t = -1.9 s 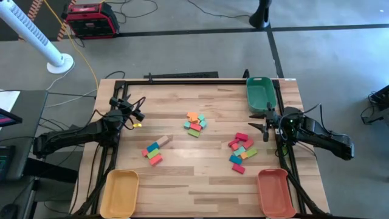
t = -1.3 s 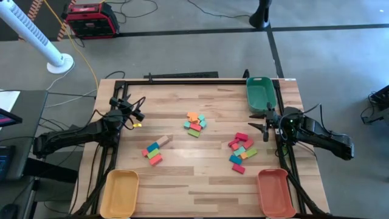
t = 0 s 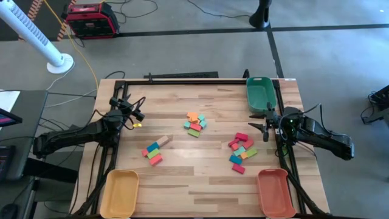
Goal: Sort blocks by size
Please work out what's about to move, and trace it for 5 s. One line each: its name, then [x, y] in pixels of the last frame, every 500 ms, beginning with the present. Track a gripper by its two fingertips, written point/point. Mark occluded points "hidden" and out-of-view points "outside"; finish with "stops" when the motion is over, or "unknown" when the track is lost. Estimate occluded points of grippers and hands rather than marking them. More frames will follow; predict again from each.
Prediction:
robot's right gripper: [248, 124]/[249, 117] [248, 124]/[249, 117] [248, 124]/[249, 116] [248, 121]/[250, 114] [249, 118]/[251, 112] [250, 111]/[251, 109] [251, 107]/[252, 104] [252, 107]/[252, 104] [257, 105]/[256, 100] [241, 107]/[241, 99] [218, 118]/[219, 107]

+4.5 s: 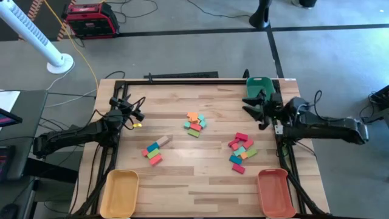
robot's right gripper: [241, 107]/[241, 99] [218, 118]/[219, 107] [208, 132]/[209, 122] [194, 130]/[196, 120] [192, 123]/[193, 113] [193, 122]/[194, 113] [194, 123]/[195, 115] [191, 124]/[192, 118] [199, 119]/[200, 113] [219, 103]/[222, 98] [246, 96]/[251, 93]

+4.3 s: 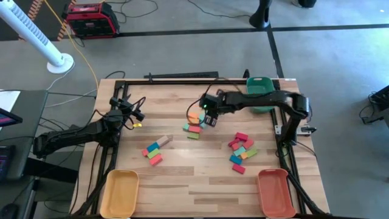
robot's right gripper: [210, 111]/[213, 106] [235, 96]/[239, 92] [255, 99]/[261, 97] [257, 99]/[263, 97] [256, 102]/[264, 99] [235, 106]/[242, 101] [209, 129]/[212, 121] [202, 128]/[206, 120] [201, 127]/[207, 119] [202, 125]/[206, 120] [206, 126]/[209, 121]

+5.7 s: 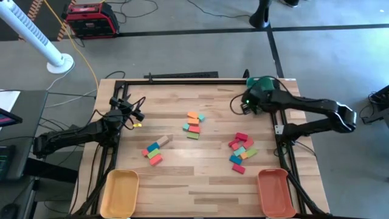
robot's right gripper: [252, 101]/[258, 99] [258, 100]/[264, 98] [256, 98]/[264, 95] [224, 109]/[230, 102] [205, 121]/[208, 114] [199, 120]/[204, 111] [199, 122]/[204, 113] [201, 119]/[204, 113] [207, 114]/[210, 109] [243, 93]/[249, 90] [256, 101]/[262, 99]

